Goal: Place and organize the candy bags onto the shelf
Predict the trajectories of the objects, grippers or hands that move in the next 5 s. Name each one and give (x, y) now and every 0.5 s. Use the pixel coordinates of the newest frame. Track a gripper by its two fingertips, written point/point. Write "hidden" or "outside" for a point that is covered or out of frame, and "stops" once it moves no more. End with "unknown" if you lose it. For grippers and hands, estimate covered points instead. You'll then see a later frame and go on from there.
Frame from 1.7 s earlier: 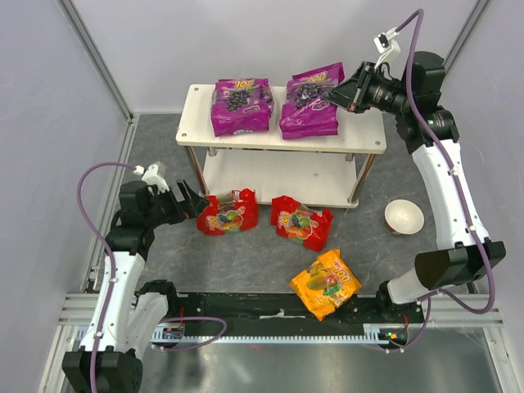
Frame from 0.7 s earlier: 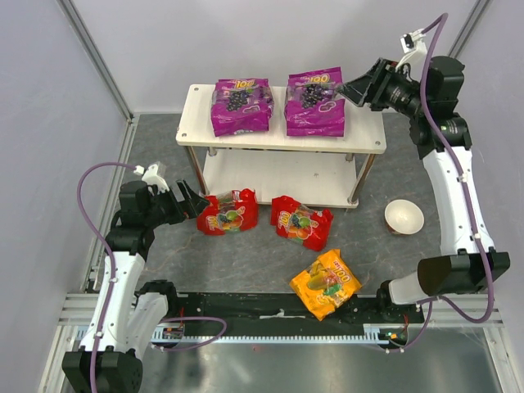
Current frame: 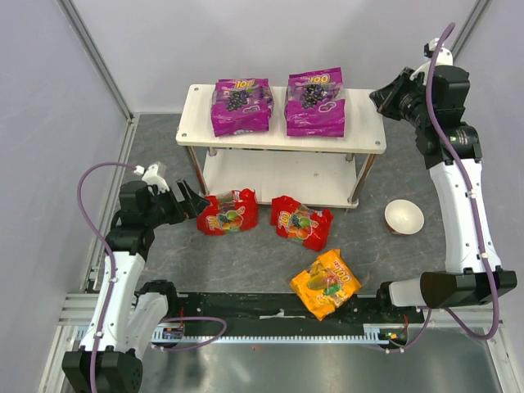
purple grape candy bag: (315, 102) (315, 102) (314, 101) (309, 99) (303, 97) (298, 95) (290, 96) (285, 97) stops
purple grape candy bag: (241, 106) (241, 106) (241, 106) (241, 106) (241, 106) (239, 106) (231, 106) (225, 106) stops
robot's right gripper: (373, 94)/(373, 94) (357, 103)/(357, 103) (348, 105)/(348, 105) (336, 102)/(336, 102) (327, 97)/(327, 97) (319, 96)/(319, 96) (309, 97)/(309, 97) (306, 97)/(308, 97) (347, 88)/(355, 88) (349, 148)/(361, 147) (347, 201)/(358, 200)

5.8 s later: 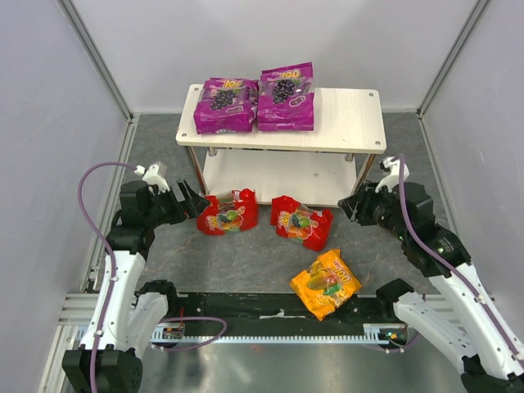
orange mango candy bag: (325, 284) (325, 284) (325, 284) (323, 283) (320, 282) (315, 281) (295, 276) (278, 273) stops
robot's right gripper: (338, 201)/(349, 201) (304, 231)/(317, 228) (313, 252)/(340, 251) (323, 261)/(350, 265) (322, 263)/(336, 265) (320, 262)/(320, 262) (290, 263)/(290, 263) (257, 259)/(271, 239) (287, 247)/(287, 247) (278, 251)/(278, 251) (278, 258)/(278, 258)

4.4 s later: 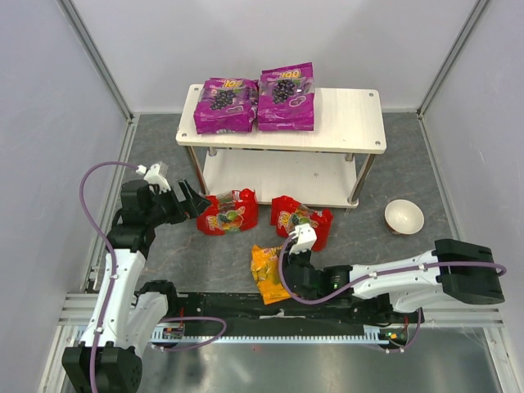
orange mango candy bag: (278, 273) (278, 273) (278, 273) (278, 273) (278, 273) (278, 273) (278, 271) (281, 261) (289, 214) (314, 143) (339, 112)
robot's right gripper: (278, 250)/(278, 250) (278, 257)/(278, 257) (277, 245)/(293, 242) (294, 254)/(318, 251) (287, 260)/(311, 257) (282, 262)/(302, 259) (289, 261)/(292, 260) (290, 254)/(290, 254) (296, 207)/(296, 207) (330, 137)/(330, 137) (361, 79)/(361, 79)

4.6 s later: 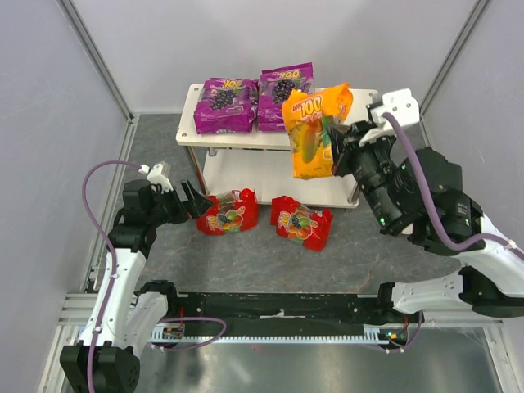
orange mango candy bag: (317, 131) (344, 107) (372, 82) (356, 88) (352, 97) (349, 98) (347, 97) (344, 97) stops
robot's right gripper: (332, 123)/(332, 123) (366, 73)/(366, 73) (378, 68)/(378, 68) (370, 71)/(370, 71) (370, 86)/(370, 86) (368, 85)/(368, 85) (362, 85)/(362, 85) (351, 88)/(363, 92) (358, 86)/(382, 93) (383, 113)/(417, 110) (357, 178)/(385, 167)

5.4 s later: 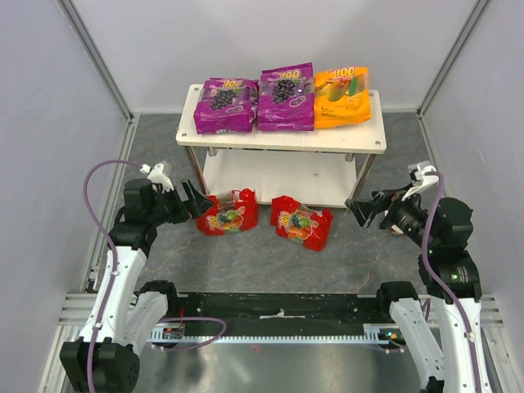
red fruit candy bag: (228, 212) (228, 212) (228, 212) (228, 212) (228, 212) (228, 212) (228, 212) (229, 212) (230, 212) (232, 212) (244, 220)
robot's right gripper: (348, 199)/(372, 192) (320, 218)/(340, 205) (287, 247)/(305, 224) (244, 236)/(260, 211) (231, 229)/(236, 198) (230, 217)/(229, 188) (230, 224)/(225, 197) (231, 221)/(228, 195) (231, 216)/(231, 201) (233, 211)/(233, 211) (243, 220)/(243, 220)

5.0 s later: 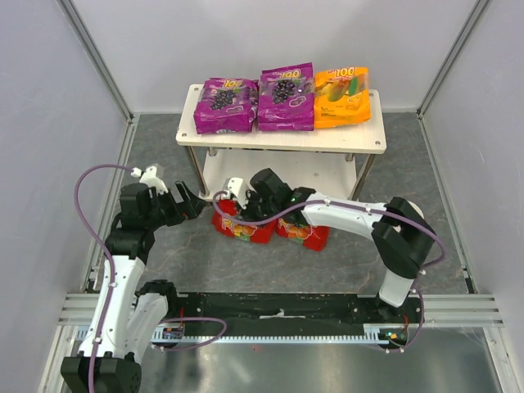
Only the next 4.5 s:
red fruit candy bag: (245, 220) (235, 214) (238, 203) (244, 195) (247, 187) (248, 179) (250, 171) stops
robot's right gripper: (243, 220)/(243, 220) (237, 212)/(237, 212) (238, 200)/(238, 200) (249, 188)/(249, 188) (245, 180)/(245, 180) (251, 173)/(251, 173) (255, 166)/(255, 166) (250, 158)/(256, 160) (258, 159)/(265, 162) (263, 162)/(272, 164)

